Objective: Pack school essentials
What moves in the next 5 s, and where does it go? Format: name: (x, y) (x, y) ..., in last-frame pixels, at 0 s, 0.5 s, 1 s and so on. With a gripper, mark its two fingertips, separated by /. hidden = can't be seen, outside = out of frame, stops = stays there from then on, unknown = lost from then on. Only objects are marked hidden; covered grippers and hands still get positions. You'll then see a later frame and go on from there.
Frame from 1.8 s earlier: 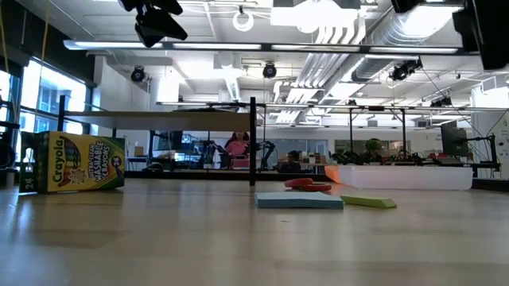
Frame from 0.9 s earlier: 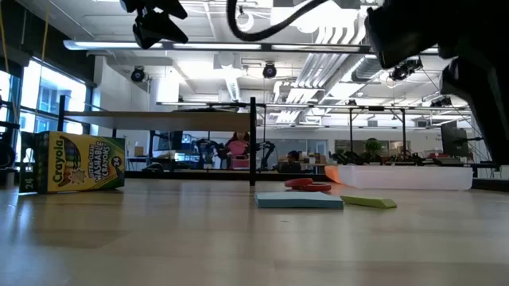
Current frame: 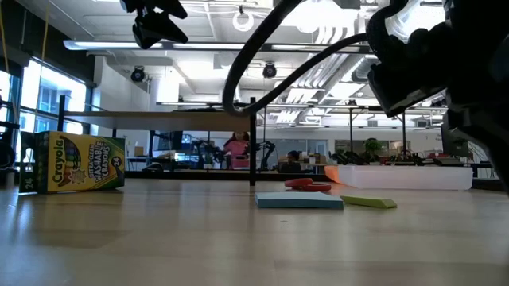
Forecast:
orange wooden pencil: hidden hidden hidden (416, 102) (381, 81) (395, 118) (402, 143) hidden hidden hidden hidden
robot's left gripper: (188, 40)/(188, 22) (188, 41)/(188, 22) (188, 41)/(188, 23) (187, 42)/(187, 23) (187, 43)/(189, 25) (188, 45)/(191, 29) (189, 47)/(193, 32) (189, 48)/(194, 34) (189, 48)/(194, 33) (189, 47)/(193, 31) (191, 45)/(195, 22)
robot's right gripper: outside outside (403, 116)/(403, 117) (327, 46)/(327, 47) (341, 38)/(341, 37) (356, 101)/(356, 101) (365, 129)/(365, 129) (363, 130)/(365, 130) (361, 124)/(364, 126) (349, 69)/(353, 76) (338, 27)/(340, 37)

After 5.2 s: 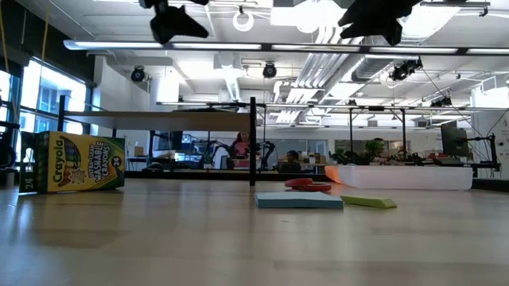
blue sticky note pad: (299, 200) (299, 200) (299, 200) (299, 200) (299, 200) (299, 200) (299, 200) (299, 200) (299, 200) (300, 201) (301, 190)
robot's left gripper: (209, 35)/(210, 8) (228, 64)/(228, 43) (260, 74)/(264, 56) (272, 98)/(278, 83) (280, 127)/(288, 115) (280, 140)/(291, 132) (287, 159)/(297, 158) (291, 179)/(302, 182) (289, 189)/(301, 196) (290, 202)/(302, 212) (292, 203)/(302, 211)

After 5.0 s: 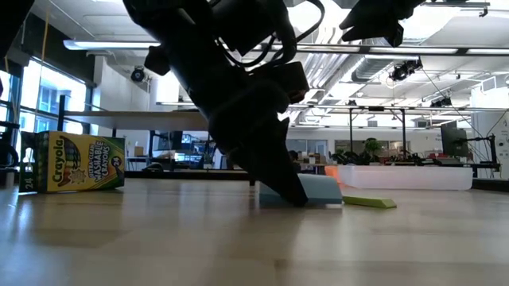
blue sticky note pad: (301, 190) (301, 176) (305, 161) (315, 143) (324, 124) (334, 109) (348, 83) (353, 65) (353, 61) (362, 67) (387, 78)
robot's left gripper: (292, 203)/(302, 211) (295, 203)/(301, 207) (307, 174)/(316, 169) (328, 140)/(341, 130) (324, 135)/(337, 126) (331, 123)/(342, 113) (347, 91)/(357, 83) (350, 74)/(360, 67) (350, 72)/(359, 67) (350, 71)/(360, 66) (340, 84)/(358, 75)
robot's right gripper: (340, 29)/(342, 40) (340, 29)/(342, 40) (340, 29)/(342, 40) (332, 15)/(335, 27) outside outside/(359, 10) (361, 21)/(371, 42) (363, 31)/(376, 54) (352, 43)/(362, 58) (357, 49)/(358, 51) (387, 66)/(387, 67)

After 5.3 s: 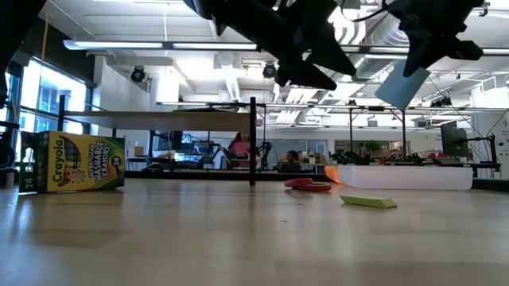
blue sticky note pad: (402, 85) (396, 113) (384, 135) (377, 147) (376, 156) (374, 165) (373, 175) (372, 182) stops
robot's left gripper: (335, 85)/(352, 74) (325, 48)/(339, 30) (323, 42)/(337, 23) (323, 42)/(337, 23) (323, 42)/(337, 23) (323, 42)/(337, 23) (321, 46)/(334, 28) (291, 80)/(307, 64) (295, 82)/(315, 59) (268, 85)/(280, 67) (247, 89)/(253, 73)
robot's right gripper: (407, 78)/(408, 78) (408, 103)/(409, 103) (381, 132)/(381, 133) (378, 139)/(379, 140) (376, 146)/(381, 151) (379, 148)/(389, 156) (389, 118)/(399, 126) (378, 76)/(384, 86) (379, 55)/(380, 66) (360, 29)/(361, 41) (387, 40)/(380, 53)

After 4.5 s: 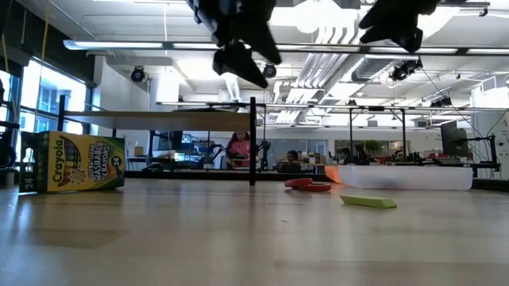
green eraser: (368, 202) (368, 202) (368, 202) (368, 202) (368, 202) (368, 202) (368, 202) (370, 202) (375, 202) (391, 201) (385, 176)
robot's left gripper: (268, 85)/(280, 67) (247, 89)/(253, 73) (212, 83)/(217, 73) (198, 60)/(202, 47) (194, 55)/(197, 42) stops
robot's right gripper: (360, 29)/(361, 41) (387, 40)/(380, 53) (381, 91)/(373, 103) (340, 96)/(345, 115) (333, 137)/(350, 146) (341, 174)/(358, 178) (338, 188)/(356, 190) (348, 203)/(364, 203) (358, 205)/(368, 204) (368, 200)/(374, 200) (366, 182)/(372, 182)

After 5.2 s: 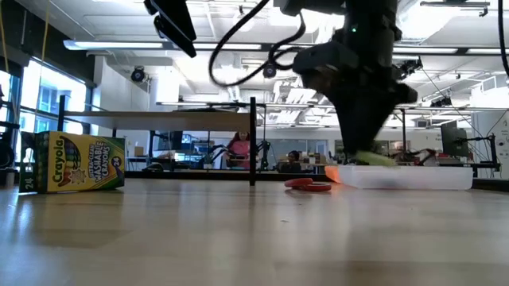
green eraser: (375, 159) (377, 103) (389, 93) (409, 125) (418, 154) hidden hidden hidden hidden hidden hidden
robot's left gripper: (194, 56)/(195, 43) (194, 56)/(195, 43) (193, 56)/(195, 42) (196, 54)/(202, 39) (214, 43)/(224, 23) (226, 34)/(239, 10) (231, 28)/(250, 4) (250, 74)/(277, 55) (265, 128)/(297, 114) (262, 174)/(295, 166) (261, 186)/(294, 181)
robot's right gripper: (351, 154)/(357, 155) (362, 97)/(367, 97) (378, 72)/(382, 72) (395, 123)/(399, 122) (414, 161)/(417, 160) (404, 152)/(410, 150) (369, 103)/(378, 103) (368, 98)/(376, 97) (367, 98)/(375, 97) stops

